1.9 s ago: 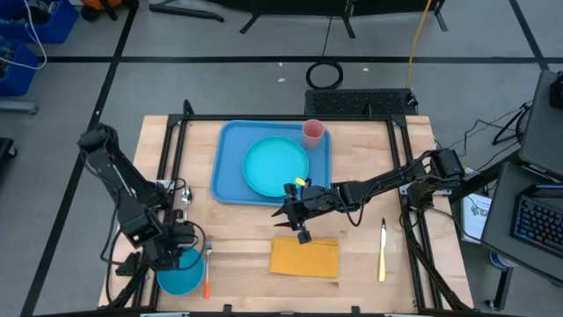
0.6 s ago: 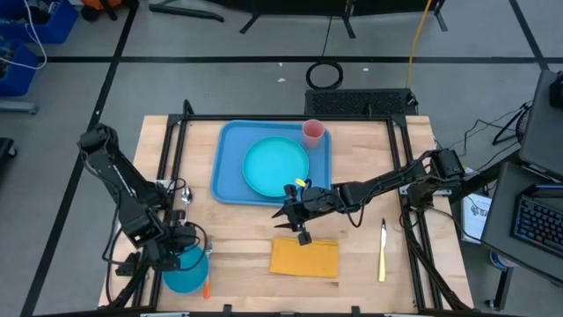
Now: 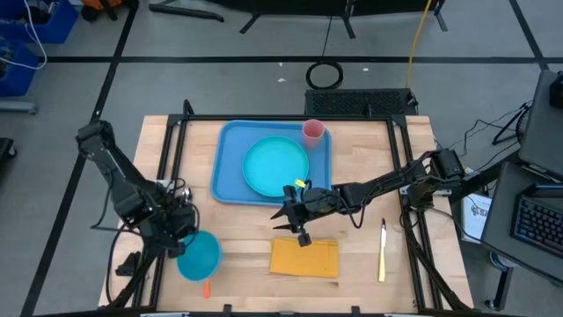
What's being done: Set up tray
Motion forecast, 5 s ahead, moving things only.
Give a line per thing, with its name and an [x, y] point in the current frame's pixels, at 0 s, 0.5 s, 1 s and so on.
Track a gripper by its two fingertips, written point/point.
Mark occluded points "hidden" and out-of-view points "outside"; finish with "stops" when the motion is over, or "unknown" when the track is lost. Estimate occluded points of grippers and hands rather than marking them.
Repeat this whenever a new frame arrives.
blue bowl: [199, 256] [216, 235] [230, 219] [241, 199] [256, 178] [266, 161] [269, 156] [271, 157] stops
robot's left gripper: [200, 231]/[200, 231] [212, 213]/[212, 213] [224, 196]/[224, 197] [235, 180]/[235, 181] [247, 159]/[247, 160] [257, 146]/[257, 146] [257, 141]/[257, 141] [259, 144]/[259, 145] stops
robot's right gripper: [272, 227]/[270, 219] [272, 228]/[270, 220] [274, 237]/[271, 229] [279, 246]/[275, 237] [279, 246]/[275, 237] [283, 248]/[280, 239] [287, 253]/[283, 244] stops

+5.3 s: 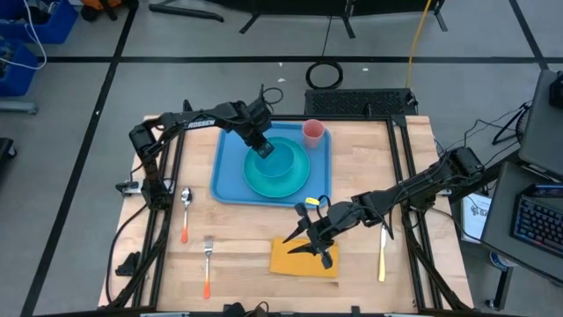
robot's left gripper: [262, 148]/[263, 148] [262, 149]/[263, 150] [262, 151]/[262, 151] [261, 149]/[263, 151] [265, 143]/[267, 146] [264, 136]/[266, 139] [256, 134]/[258, 138] [254, 179]/[254, 183] [252, 215]/[251, 220] [252, 220]/[251, 225] [261, 233]/[259, 238]
robot's right gripper: [287, 252]/[283, 243] [287, 249]/[283, 240] [287, 249]/[283, 240] [287, 249]/[283, 240] [287, 249]/[283, 240] [287, 249]/[283, 240] [287, 249]/[284, 240] [299, 260]/[294, 251] [311, 255]/[307, 246] [316, 250]/[312, 240] [315, 249]/[311, 239]

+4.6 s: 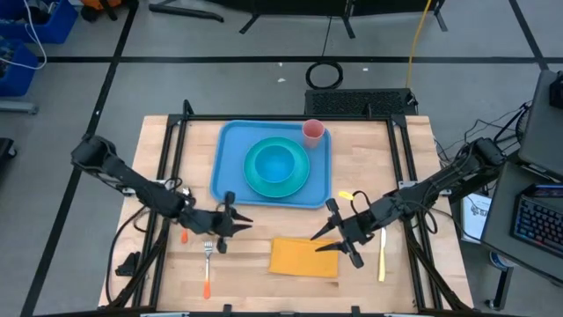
yellow napkin: [304, 257] [304, 257] [304, 257] [304, 257] [304, 257] [304, 257] [304, 257] [305, 257] [305, 256] [293, 249] [281, 242]
robot's left gripper: [253, 222]/[252, 227] [262, 234]/[260, 240] [263, 243]/[259, 255] [270, 255]/[264, 266] [272, 266]/[265, 276] [277, 264]/[269, 274] [276, 260]/[270, 269] [274, 265]/[272, 268] [274, 266]/[274, 266] [265, 257]/[265, 257] [255, 244]/[255, 244]

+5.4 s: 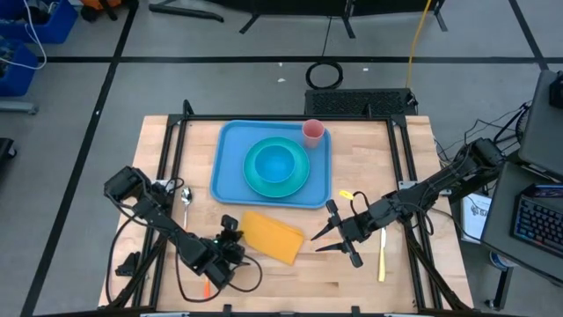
yellow napkin: [271, 237] [266, 233] [264, 235] [262, 236] [263, 236] [264, 236] [264, 236] [265, 232] [265, 232] [264, 234] [260, 228]
robot's left gripper: [243, 232]/[243, 232] [237, 231]/[237, 231] [239, 235]/[239, 235] [241, 232]/[241, 232] [245, 226]/[245, 226] [245, 225]/[245, 225] [245, 224]/[245, 224] [243, 229]/[243, 229] [240, 234]/[240, 235] [239, 235]/[239, 235] [232, 226]/[232, 226]
robot's right gripper: [315, 250]/[311, 240] [315, 249]/[311, 240] [295, 246]/[293, 237] [289, 264]/[286, 249] [285, 263]/[283, 247] [288, 263]/[287, 247] [287, 260]/[286, 248] [289, 248]/[289, 248] [289, 250]/[289, 250] [287, 245]/[287, 245] [282, 227]/[282, 227]

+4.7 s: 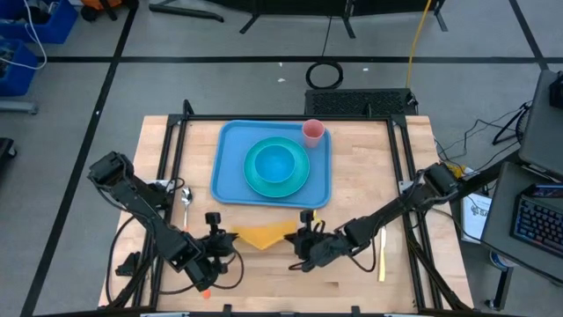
yellow napkin: [263, 234] [258, 223] [252, 212] [247, 200] [241, 187] [236, 175] [235, 167] stops
robot's left gripper: [238, 234]/[238, 234] [231, 223]/[231, 223] [224, 217]/[224, 217] [224, 215]/[224, 215] [224, 209]/[224, 209] [224, 197]/[224, 197] [222, 192]/[222, 192] [226, 192]/[226, 192] [227, 193]/[228, 194] [224, 193]/[229, 198] [225, 186]/[232, 193]
robot's right gripper: [285, 238]/[285, 238] [278, 220]/[278, 220] [265, 206]/[265, 206] [259, 187]/[259, 187] [254, 167]/[254, 167] [242, 154]/[242, 154] [241, 143]/[241, 143] [243, 140]/[243, 140] [242, 142]/[242, 142] [240, 144]/[240, 144] [241, 147]/[241, 147]

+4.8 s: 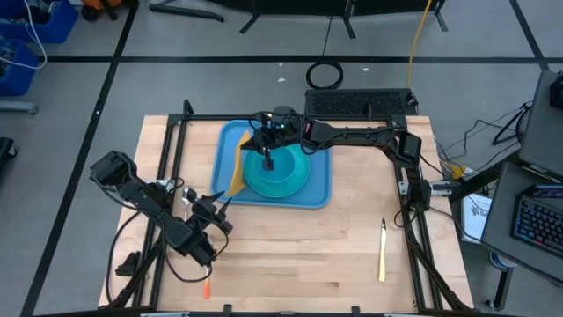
yellow napkin: [238, 165] [239, 166] [239, 168] [239, 170] [239, 173] [238, 173] [236, 174] [235, 174] [234, 174] [232, 176] [230, 179]
robot's left gripper: [224, 190]/[231, 196] [226, 178]/[233, 185] [222, 160]/[230, 165] [221, 158]/[230, 163] [222, 164]/[235, 173] [222, 161]/[236, 170] [227, 167]/[238, 175] [228, 164]/[236, 170] [232, 168]/[233, 168] [233, 173]/[233, 173] [228, 173]/[229, 173]
robot's right gripper: [241, 146]/[241, 146] [241, 148]/[241, 148] [240, 153]/[240, 153] [239, 159]/[239, 159] [238, 161]/[238, 161] [236, 169]/[236, 169] [236, 172]/[236, 172] [236, 177]/[236, 177] [236, 177]/[236, 177] [236, 176]/[236, 175] [236, 177]/[234, 170]

